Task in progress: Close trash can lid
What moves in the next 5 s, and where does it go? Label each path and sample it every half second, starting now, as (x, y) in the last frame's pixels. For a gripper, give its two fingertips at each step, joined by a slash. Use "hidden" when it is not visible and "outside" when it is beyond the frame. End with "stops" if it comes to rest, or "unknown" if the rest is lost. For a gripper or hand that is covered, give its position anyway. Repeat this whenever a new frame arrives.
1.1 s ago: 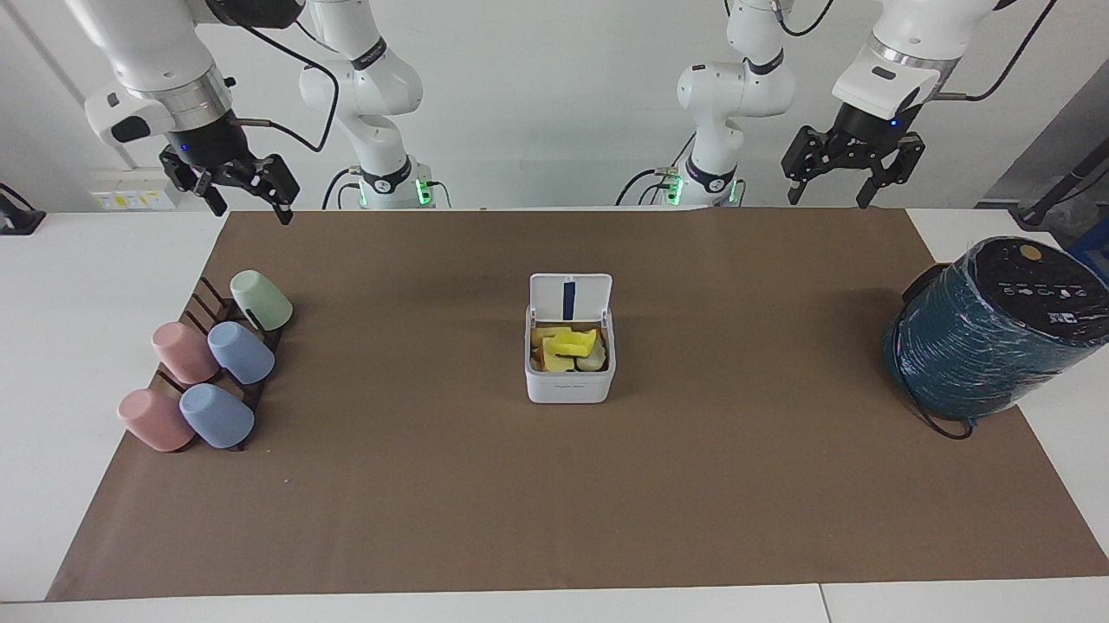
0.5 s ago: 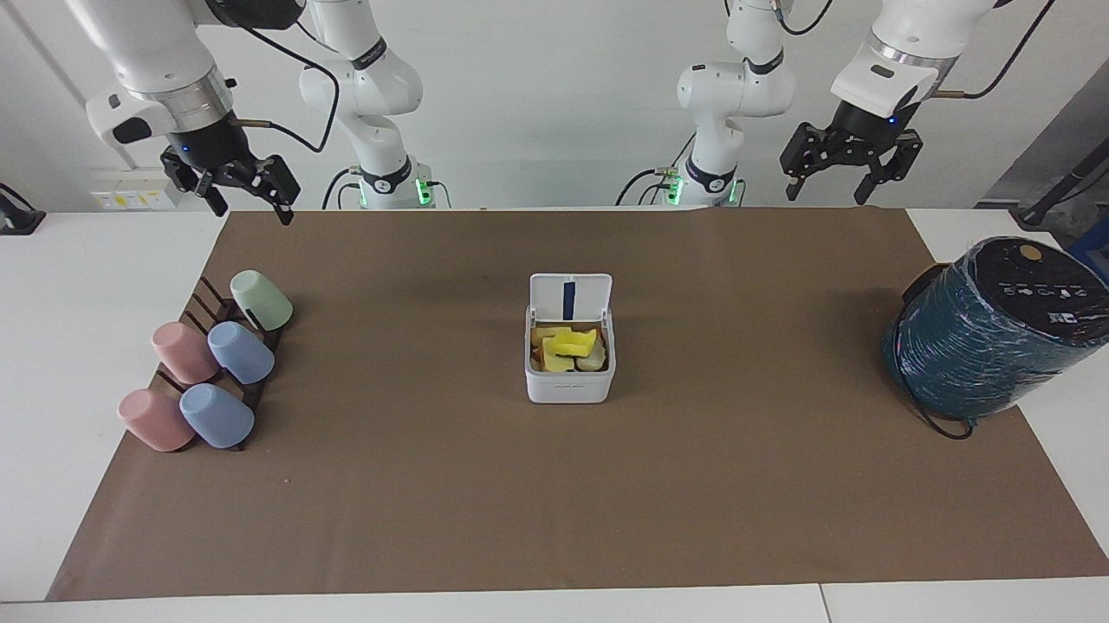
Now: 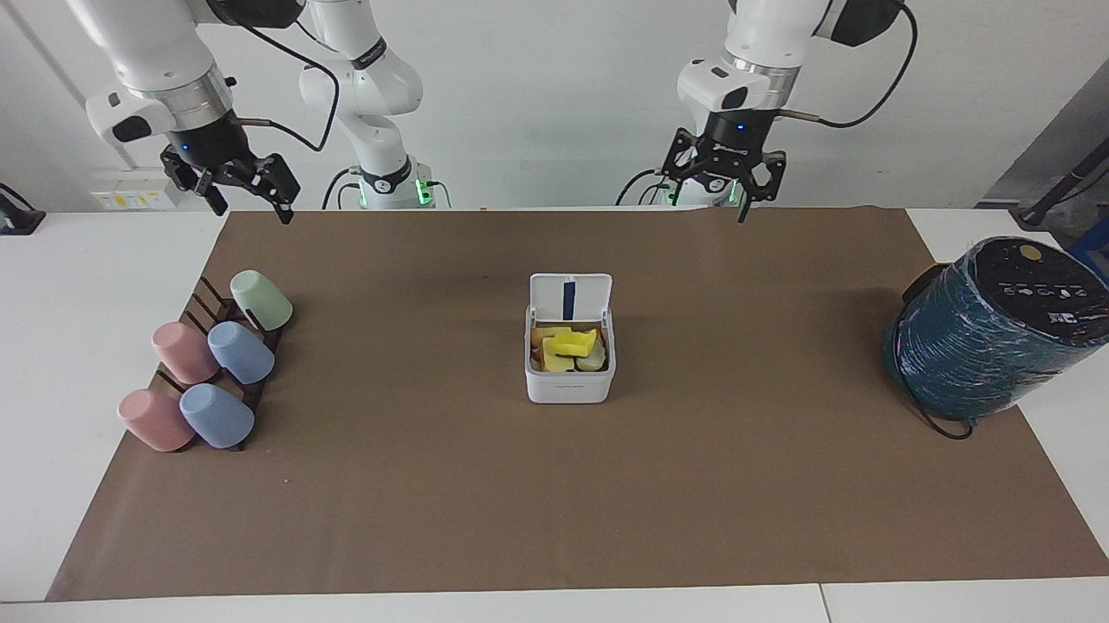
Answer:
white trash can lid: (570, 298) (570, 298) (570, 298) (568, 309) (570, 331) stops
robot's left gripper: (677, 203)/(738, 218) (611, 221)/(646, 231) (574, 261)/(575, 261) (579, 306)/(580, 306) (577, 348)/(578, 348) (575, 363)/(576, 364) (598, 324)/(599, 324) (704, 275)/(728, 278) (795, 255)/(854, 260) (832, 215)/(895, 220) (836, 217)/(901, 222)

